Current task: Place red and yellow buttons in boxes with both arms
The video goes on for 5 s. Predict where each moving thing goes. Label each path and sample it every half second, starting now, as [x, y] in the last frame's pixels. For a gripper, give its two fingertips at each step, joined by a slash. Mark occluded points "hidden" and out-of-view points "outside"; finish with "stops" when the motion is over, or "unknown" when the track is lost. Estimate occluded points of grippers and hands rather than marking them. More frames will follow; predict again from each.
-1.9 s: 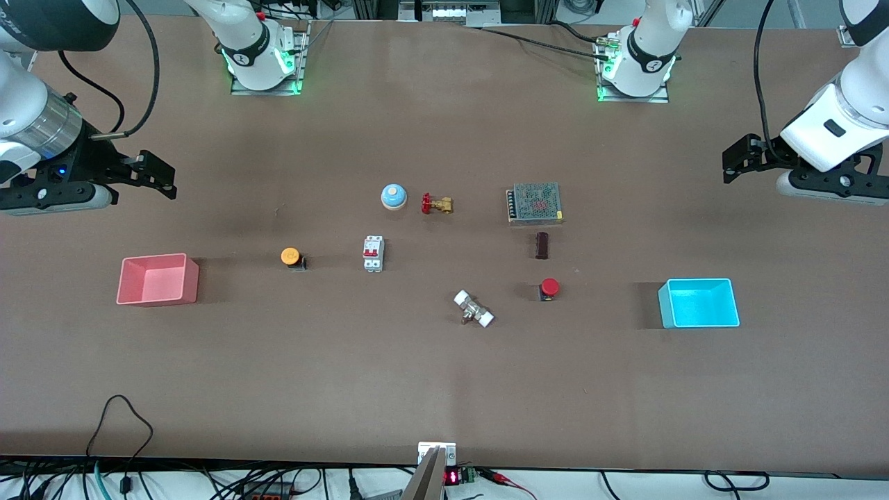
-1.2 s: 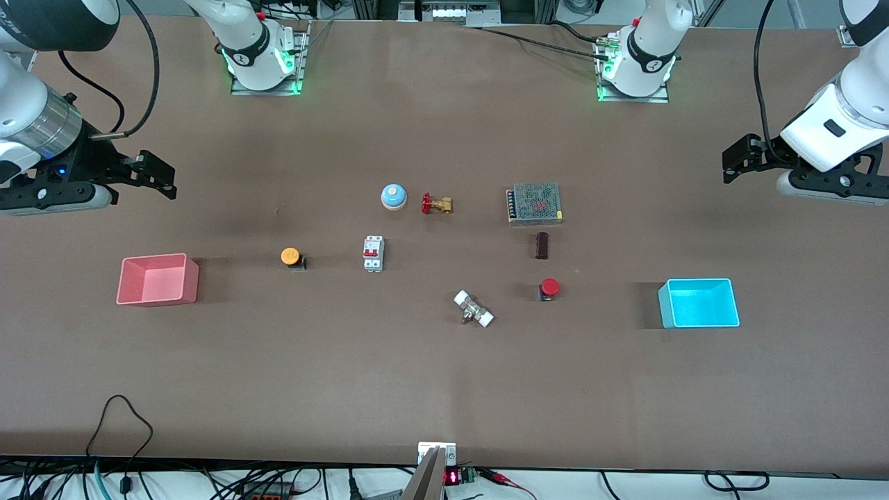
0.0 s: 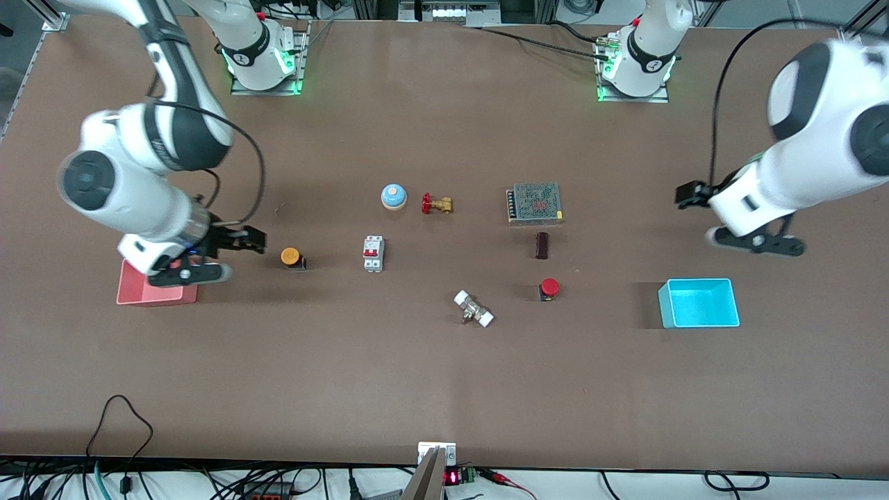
yellow button: [293, 258] [293, 258] [293, 258] [293, 258] [293, 258] [293, 258] [280, 259] [221, 262] [141, 266] [142, 277] [152, 279]
robot's left gripper: [682, 205]/[731, 213] [600, 250]/[644, 249] [541, 281]/[580, 276] [531, 289]/[569, 285] [527, 295]/[564, 291] [526, 295]/[561, 291] [531, 296]/[554, 294] [537, 298]/[551, 297] [557, 296]/[572, 294] [621, 294]/[638, 294] [703, 303]/[720, 305]
robot's right gripper: [217, 254]/[260, 249] [259, 264]/[298, 260] [267, 265]/[305, 261] [273, 266]/[310, 262] [277, 264]/[312, 260] [288, 264]/[304, 262] [283, 267]/[300, 265] [201, 272]/[220, 269] [128, 274]/[147, 268] [143, 287]/[160, 281] [153, 288]/[170, 282]

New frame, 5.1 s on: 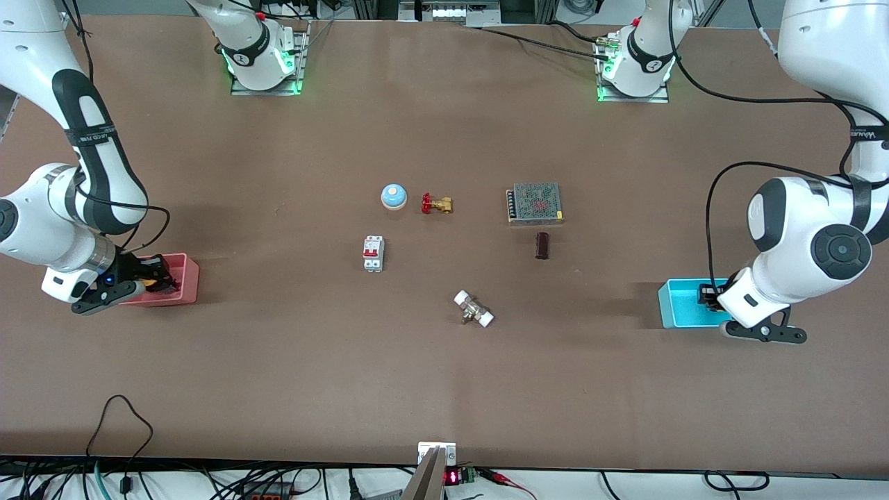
robot's left gripper: [707, 305]/[724, 307] [692, 311]/[708, 312] [689, 309]/[704, 310] [683, 308]/[698, 309] [682, 308]/[697, 309] [679, 307]/[701, 308] [679, 308]/[718, 312] [710, 286]/[756, 291] [750, 283]/[807, 290] [747, 226]/[805, 232] [735, 189]/[791, 199]
robot's right gripper: [153, 288]/[170, 281] [154, 287]/[170, 280] [153, 286]/[172, 278] [140, 290]/[176, 275] [118, 282]/[157, 266] [104, 250]/[151, 243] [103, 193]/[155, 192] [126, 174]/[180, 176] stops

